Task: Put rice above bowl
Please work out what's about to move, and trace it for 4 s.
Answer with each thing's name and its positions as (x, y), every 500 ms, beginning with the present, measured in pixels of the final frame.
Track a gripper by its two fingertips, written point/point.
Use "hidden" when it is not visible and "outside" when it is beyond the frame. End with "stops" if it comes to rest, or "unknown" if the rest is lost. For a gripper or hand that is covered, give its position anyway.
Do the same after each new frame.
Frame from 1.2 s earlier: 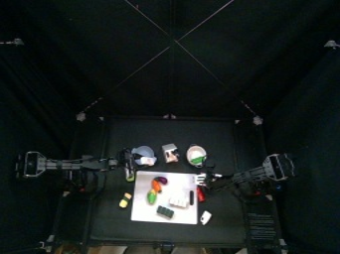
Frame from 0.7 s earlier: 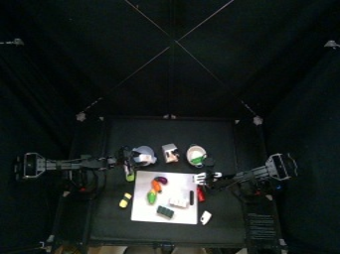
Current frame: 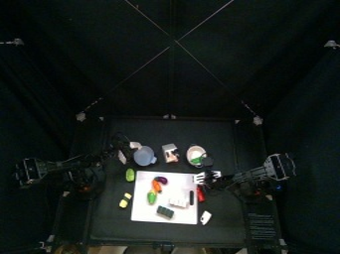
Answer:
left gripper: (129, 152)/(137, 144) (130, 152)/(136, 143) (130, 152)/(136, 142) (130, 153)/(136, 142) (129, 153)/(136, 143) (129, 152)/(136, 143) (129, 152)/(135, 144) (127, 154)/(135, 143) (124, 158)/(131, 147)

